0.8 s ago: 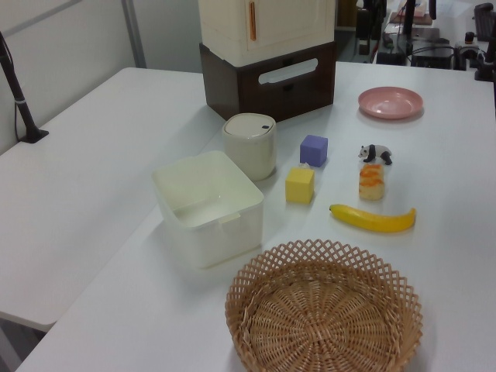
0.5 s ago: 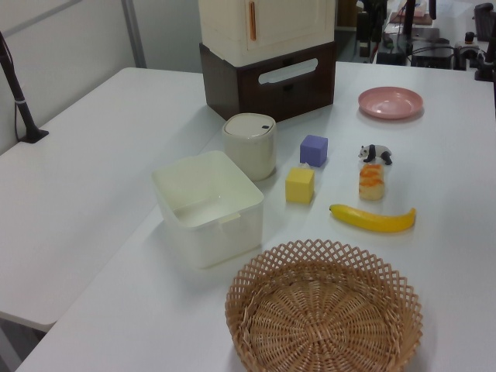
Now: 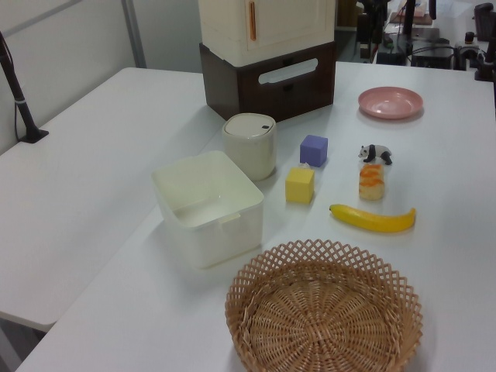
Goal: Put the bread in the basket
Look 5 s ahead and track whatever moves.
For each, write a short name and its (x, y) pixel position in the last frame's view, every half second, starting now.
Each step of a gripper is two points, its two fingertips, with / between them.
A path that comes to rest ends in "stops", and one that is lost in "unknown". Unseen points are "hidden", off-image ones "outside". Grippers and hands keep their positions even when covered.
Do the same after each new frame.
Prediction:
bread roll with orange topping: (371, 181) (371, 181) (371, 181) (371, 181) (371, 181) (371, 181) (371, 181) (371, 181) (371, 181) (370, 181) (364, 167)
gripper: (377, 44)/(366, 59) (376, 46)/(366, 61) (372, 48)/(369, 63) (361, 59)/(369, 73) (352, 79)/(367, 93) (345, 113)/(366, 129) (354, 149)/(384, 160) (355, 165)/(387, 173) (356, 172)/(385, 180) (362, 177)/(380, 182) (360, 162)/(377, 167)

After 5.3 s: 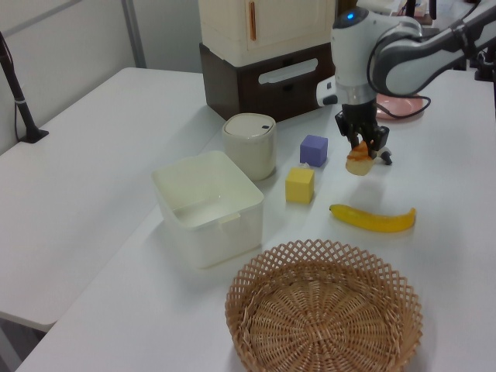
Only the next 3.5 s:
bread roll with orange topping: (360, 158) (348, 159) (342, 190) (356, 242) (358, 335) (359, 354) stops
gripper: (357, 152)/(373, 160) (345, 152)/(354, 163) (339, 178)/(344, 192) (359, 232)/(365, 250) (350, 253)/(355, 289) (335, 203)/(331, 235) (339, 110)/(330, 133) (375, 59)/(366, 78)

